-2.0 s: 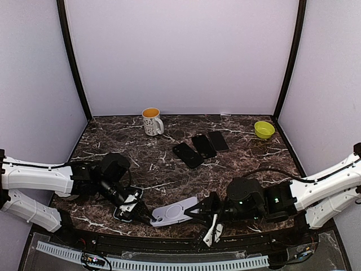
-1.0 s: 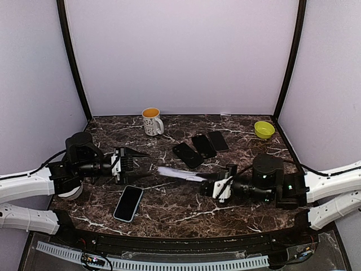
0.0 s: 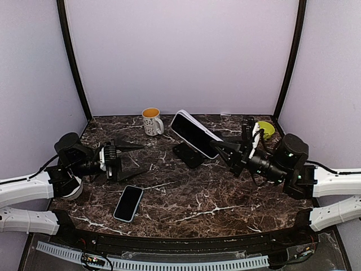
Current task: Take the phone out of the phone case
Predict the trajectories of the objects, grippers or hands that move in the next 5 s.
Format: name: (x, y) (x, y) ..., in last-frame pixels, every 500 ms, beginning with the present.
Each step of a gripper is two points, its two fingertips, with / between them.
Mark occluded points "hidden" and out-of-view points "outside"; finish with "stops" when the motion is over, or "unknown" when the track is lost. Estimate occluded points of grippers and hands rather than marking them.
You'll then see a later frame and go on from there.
lavender phone case: (198, 130) (188, 171) (182, 188) (175, 195) (173, 199) (173, 200) (171, 203) (170, 210) (173, 210) (183, 190) (191, 152)
silver phone with black screen: (195, 134) (187, 175) (182, 191) (175, 197) (173, 201) (173, 202) (171, 205) (171, 213) (174, 212) (184, 192) (191, 154)
robot's left gripper: (143, 146)/(146, 169) (145, 162)/(142, 184) (147, 181)/(140, 201) (151, 195)/(143, 211) (152, 200)/(145, 214) (152, 201)/(146, 214) (150, 208)/(145, 217) (149, 215)/(143, 223) (151, 217)/(144, 226) (149, 172)/(146, 194) (137, 147)/(142, 168)
robot's right gripper: (211, 142)/(213, 140) (207, 179)/(207, 175) (201, 190)/(200, 186) (194, 194)/(192, 190) (190, 197)/(189, 193) (190, 197)/(189, 193) (189, 201)/(187, 197) (187, 206)/(184, 203) (188, 213)/(185, 210) (198, 191)/(197, 188) (208, 152)/(210, 149)

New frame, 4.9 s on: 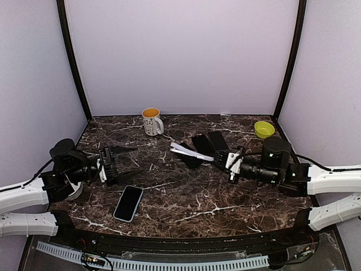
lavender phone case: (192, 152) (189, 148) (185, 156) (180, 167) (178, 171) (170, 172) (161, 172) (157, 173) (158, 174) (164, 177) (163, 179)
silver phone with black screen: (191, 155) (189, 150) (184, 159) (180, 169) (178, 174) (170, 175) (162, 176) (157, 177) (159, 179) (164, 180) (164, 182)
robot's left gripper: (137, 149)/(142, 170) (139, 149)/(143, 169) (144, 163)/(145, 178) (146, 168)/(145, 183) (147, 172)/(146, 187) (148, 172)/(147, 190) (148, 173)/(146, 189) (148, 170)/(146, 193) (148, 177)/(148, 182) (148, 177)/(148, 180) (150, 180)/(150, 183)
robot's right gripper: (207, 160)/(207, 157) (208, 141)/(209, 138) (198, 167)/(198, 163) (196, 174)/(196, 171) (192, 177)/(192, 173) (187, 178)/(187, 174) (177, 179)/(176, 175) (170, 177)/(170, 173) (178, 181)/(178, 177) (180, 182)/(180, 178) (184, 192)/(188, 153)

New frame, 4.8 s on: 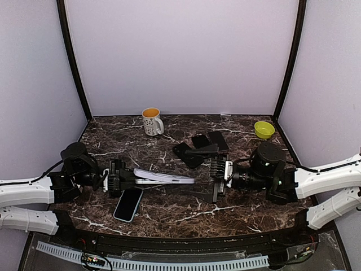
lavender phone case: (164, 177) (163, 182) (161, 185) (160, 185) (159, 185) (159, 185) (159, 185) (159, 184) (162, 183) (183, 174) (225, 156)
silver phone with black screen: (164, 181) (163, 185) (161, 188) (160, 189) (159, 189) (159, 189) (158, 189) (158, 187) (158, 185) (159, 178) (160, 168)
robot's left gripper: (149, 178)/(149, 182) (152, 184)/(151, 186) (151, 185)/(151, 188) (151, 186)/(150, 189) (150, 187)/(150, 190) (150, 186)/(150, 189) (149, 186)/(149, 189) (149, 183)/(149, 186) (148, 180)/(148, 183) (147, 177)/(147, 180) (146, 168)/(146, 171)
robot's right gripper: (181, 191)/(186, 153) (183, 185)/(187, 153) (154, 185)/(162, 159) (144, 187)/(151, 167) (142, 189)/(146, 176) (144, 191)/(148, 180) (144, 189)/(145, 183) (145, 186)/(146, 182) (146, 185)/(147, 181) (172, 177)/(173, 174) (217, 139)/(220, 138)

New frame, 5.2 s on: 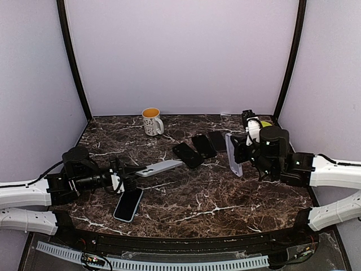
lavender phone case: (234, 155) (245, 158) (236, 160) (236, 163) (239, 169) (241, 172) stops
silver phone with black screen: (160, 168) (160, 168) (161, 169) (161, 170) (164, 162) (171, 151) (184, 164) (196, 175) (199, 178) (198, 181) (198, 182)
robot's left gripper: (146, 168)/(146, 171) (146, 168)/(147, 171) (147, 169)/(147, 172) (148, 170)/(148, 173) (148, 171)/(148, 173) (157, 154)/(158, 156) (179, 164)/(180, 164) (189, 176)/(190, 176) (189, 184)/(193, 180) (178, 186)/(188, 178) (147, 161)/(163, 158)
robot's right gripper: (232, 137)/(235, 136) (256, 139)/(258, 140) (250, 144)/(251, 145) (249, 145)/(254, 151) (252, 131)/(265, 138) (222, 147)/(234, 140) (237, 134)/(254, 130) (244, 137)/(261, 134) (244, 138)/(261, 135) (240, 143)/(257, 139) (215, 144)/(231, 137)

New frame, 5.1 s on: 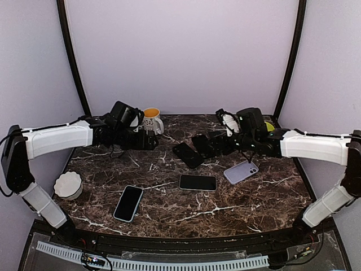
phone in black case with ring: (188, 155) (188, 155) (188, 155) (188, 155) (188, 155) (188, 155) (188, 156) (188, 156) (186, 151) (186, 148) (183, 150)
robot's left gripper: (138, 144)/(157, 144) (122, 125)/(142, 133) (114, 122)/(134, 133) (113, 123)/(133, 133) (114, 124)/(133, 134) (114, 124)/(133, 134) (114, 124)/(133, 134) (118, 126)/(137, 136) (132, 134)/(148, 141) (149, 133)/(159, 135) (160, 135)/(166, 131)
robot's right gripper: (206, 145)/(221, 138) (186, 155)/(202, 146) (180, 159)/(196, 149) (180, 162)/(195, 151) (181, 162)/(195, 151) (183, 162)/(196, 153) (184, 162)/(195, 153) (185, 168)/(196, 159) (182, 157)/(193, 147) (185, 156)/(195, 145) (181, 159)/(191, 144)

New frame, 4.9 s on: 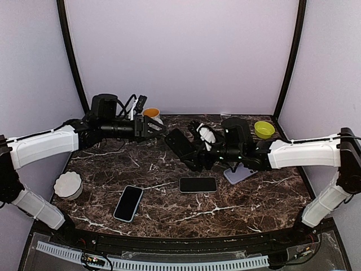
phone in black case with ring: (183, 150) (182, 149) (182, 146) (183, 128) (182, 119) (181, 110) (181, 105) (181, 107) (187, 116) (198, 130) (189, 158)
robot's left gripper: (159, 133)/(165, 129) (165, 139)/(167, 137) (167, 139)/(168, 138) (162, 120)/(163, 119) (160, 107)/(161, 105) (158, 105)/(158, 104) (156, 103)/(155, 101) (156, 103)/(155, 102) (148, 112)/(152, 113) (143, 114)/(149, 130) (154, 149)/(154, 169)
robot's right gripper: (181, 159)/(191, 145) (179, 160)/(189, 144) (179, 154)/(195, 135) (200, 128)/(218, 125) (205, 114)/(213, 120) (196, 112)/(199, 118) (191, 111)/(191, 113) (191, 113)/(191, 113) (195, 122)/(196, 121) (209, 138)/(210, 136) (197, 166)/(198, 163)

